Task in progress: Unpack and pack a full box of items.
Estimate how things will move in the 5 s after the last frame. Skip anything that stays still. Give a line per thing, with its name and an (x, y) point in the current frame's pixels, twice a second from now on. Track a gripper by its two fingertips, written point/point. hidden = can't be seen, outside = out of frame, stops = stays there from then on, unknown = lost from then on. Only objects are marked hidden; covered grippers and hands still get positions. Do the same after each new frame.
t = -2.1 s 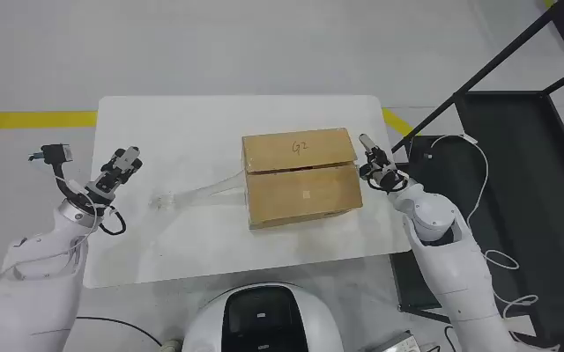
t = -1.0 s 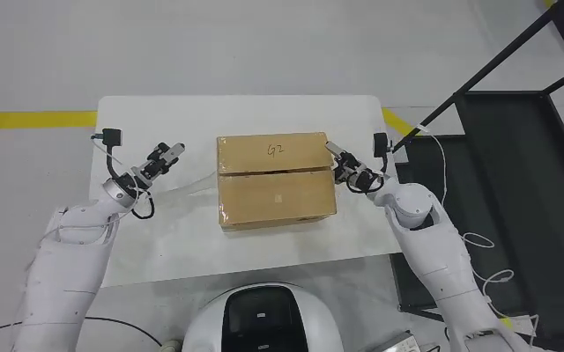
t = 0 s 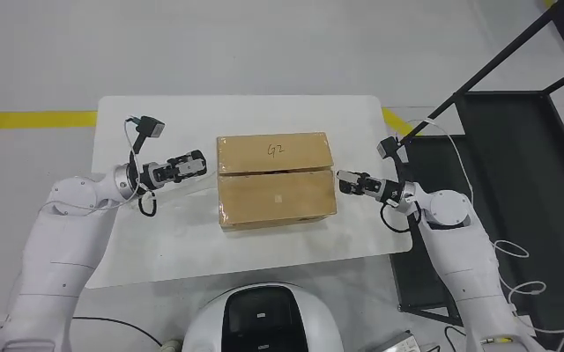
cardboard box: (276, 181) (276, 181) (276, 181) (276, 185) (276, 189) (276, 194) (278, 199) (278, 199) (278, 192) stops
robot's left gripper: (210, 160)/(202, 165) (211, 163)/(201, 161) (208, 158)/(196, 152) (200, 161)/(186, 157) (205, 166)/(193, 163) (208, 170)/(197, 168) (214, 178)/(203, 175) (226, 174)/(214, 161) (228, 140)/(200, 120) (223, 100)/(208, 73) (225, 110)/(239, 90)
robot's right gripper: (339, 173)/(338, 179) (329, 177)/(331, 179) (328, 178)/(323, 181) (342, 206)/(325, 202) (320, 250)/(317, 242) (311, 249)/(313, 243) (360, 222)/(330, 230) (417, 199)/(363, 213) (407, 195)/(360, 210) (384, 192)/(352, 205) (376, 195)/(351, 208)

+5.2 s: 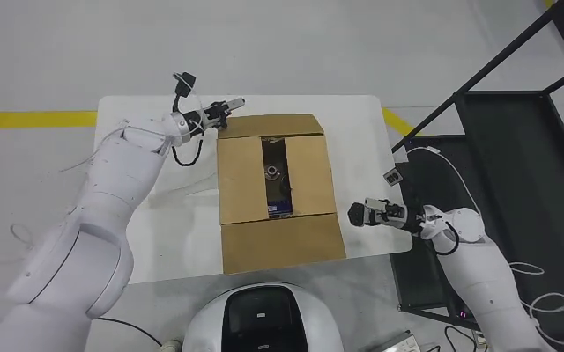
cardboard box: (278, 191) (276, 181) (276, 181) (276, 181) (276, 181) (276, 181) (275, 181) (272, 181) stops
robot's left gripper: (224, 118)/(243, 100) (205, 97)/(218, 81) (181, 96)/(172, 83) (186, 166)/(171, 166) (187, 168)/(172, 169) (181, 167)/(171, 158) (172, 141)/(151, 133) (160, 132)/(127, 129) (195, 158)/(189, 147) (196, 165)/(199, 150) (190, 155)/(191, 140)
robot's right gripper: (369, 201)/(347, 212) (356, 196)/(339, 205) (305, 177)/(313, 187) (273, 190)/(287, 198) (274, 190)/(287, 198) (252, 189)/(272, 198) (240, 192)/(244, 208) (184, 209)/(204, 214) (191, 209)/(212, 209) (256, 178)/(264, 184) (282, 172)/(285, 182)

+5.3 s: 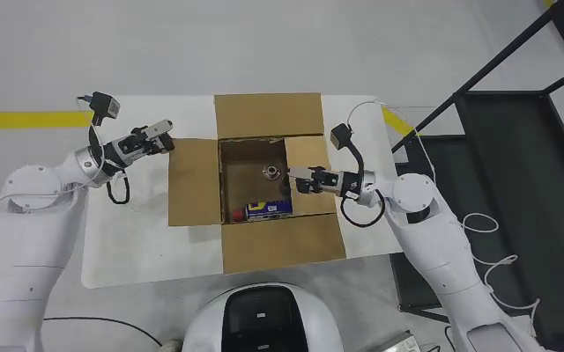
dark metal pipe sleeve: (289, 183) (289, 183) (289, 183) (289, 183) (289, 183) (291, 182) (292, 181) (292, 180) (292, 180) (289, 180) (277, 180)
silver metal flange: (271, 172) (271, 172) (271, 172) (271, 172) (271, 172) (273, 171) (274, 170) (273, 170) (273, 170) (271, 169) (260, 168)
blue spray can with red cap: (267, 210) (267, 210) (267, 210) (267, 210) (267, 210) (269, 209) (270, 208) (270, 208) (271, 208) (268, 207) (255, 206)
robot's left gripper: (175, 135)/(169, 124) (228, 131)/(241, 120) (267, 147)/(292, 135) (270, 151)/(293, 137) (276, 159)/(300, 142) (297, 158)/(317, 138) (322, 146)/(335, 126) (306, 126)/(312, 109) (271, 133)/(274, 123) (228, 145)/(225, 140) (209, 148)/(199, 142)
robot's right gripper: (290, 170)/(295, 179) (324, 152)/(325, 168) (337, 152)/(335, 170) (336, 152)/(333, 170) (327, 160)/(327, 178) (310, 185)/(312, 200) (299, 213)/(304, 224) (342, 181)/(329, 195) (357, 157)/(355, 176) (336, 157)/(340, 178) (315, 150)/(321, 170)

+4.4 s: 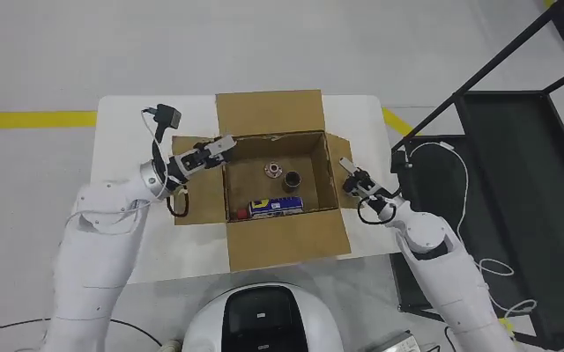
cardboard box: (274, 179) (259, 177) stops
dark metal pipe sleeve: (292, 180) (278, 180) (276, 180) (276, 180) (276, 180) (276, 180) (276, 180) (276, 180) (276, 180) (280, 178) (290, 173)
silver metal flange: (273, 170) (260, 168) stops
blue spray can with red cap: (271, 208) (256, 206) stops
robot's left gripper: (234, 145)/(234, 140) (211, 148)/(202, 142) (198, 150)/(187, 142) (193, 159)/(184, 151) stops
robot's right gripper: (342, 158)/(346, 179) (317, 151)/(323, 171) (294, 155)/(316, 159) (260, 171)/(296, 162) (260, 170)/(296, 162) (260, 170)/(296, 162) (260, 170)/(296, 162) (255, 179)/(292, 163) (256, 186)/(294, 167) (253, 188)/(287, 171) (260, 180)/(274, 173)

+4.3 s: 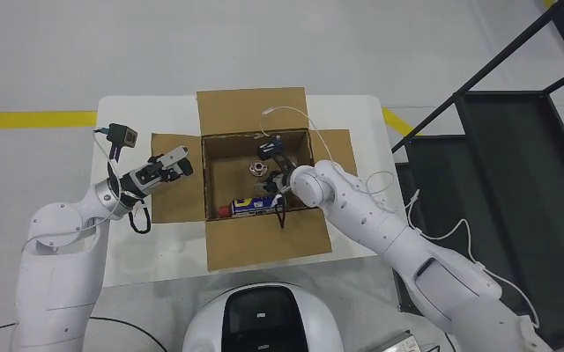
dark metal pipe sleeve: (276, 180) (286, 175) (295, 171) (309, 166) (338, 160) (367, 155) (372, 162) (377, 169) stops
robot's right gripper: (252, 189)/(289, 170) (261, 183)/(276, 175) (262, 183)/(277, 172) (285, 173)/(302, 163) (285, 173)/(302, 163) (356, 150)/(373, 148) (375, 153)/(391, 157) (368, 160)/(382, 164) (364, 162)/(381, 167) (366, 135)/(401, 149) (353, 127)/(389, 131)

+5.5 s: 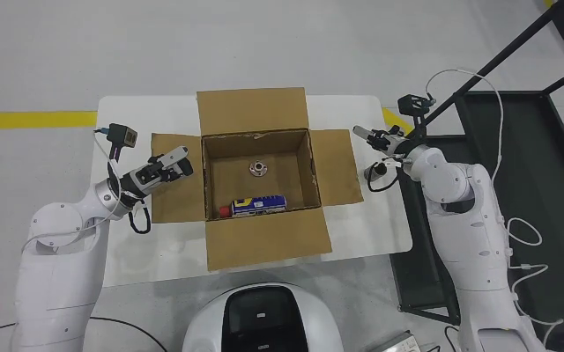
robot's left gripper: (193, 159)/(184, 151) (193, 159)/(184, 151) (193, 159)/(184, 151) (193, 159)/(184, 151) (193, 159)/(184, 151) (175, 150)/(163, 139) (136, 139)/(117, 125) stops
robot's right gripper: (352, 128)/(388, 132) (347, 127)/(383, 125) (323, 135)/(358, 117) (323, 135)/(358, 117) (323, 135)/(358, 117) (281, 159)/(312, 129) (254, 170)/(286, 141) (247, 177)/(278, 149) (231, 183)/(260, 154) (241, 179)/(261, 160) (244, 175)/(260, 162)

